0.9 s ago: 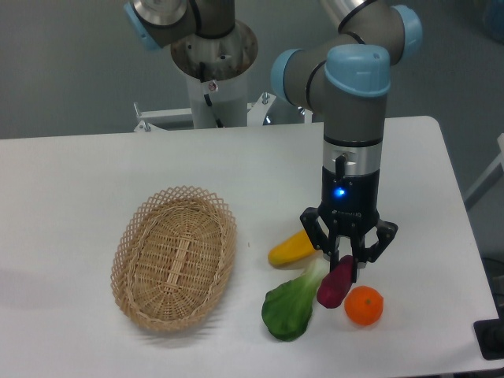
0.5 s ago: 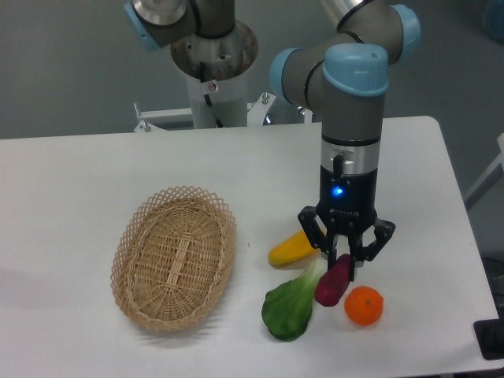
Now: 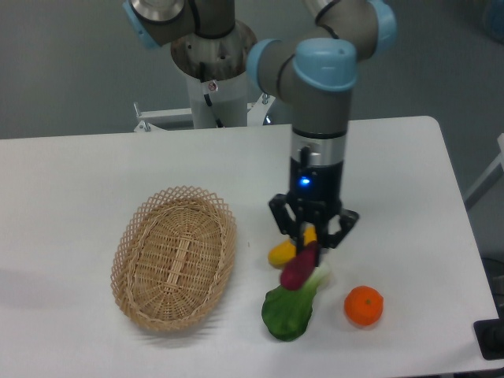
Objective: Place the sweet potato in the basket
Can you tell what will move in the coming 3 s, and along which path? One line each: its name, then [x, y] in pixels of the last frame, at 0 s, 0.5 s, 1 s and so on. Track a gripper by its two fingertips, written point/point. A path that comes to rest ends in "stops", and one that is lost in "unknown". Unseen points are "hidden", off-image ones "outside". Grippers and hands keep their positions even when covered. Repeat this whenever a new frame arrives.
purple sweet potato: [300, 265] [220, 258] [194, 254] [183, 254] [189, 258] stops
gripper: [317, 261]/[306, 258] [240, 249]/[232, 245] [199, 252]/[193, 247] [197, 249]/[192, 242] [203, 261]/[181, 235] [262, 265]/[223, 251] [351, 256]/[299, 247]

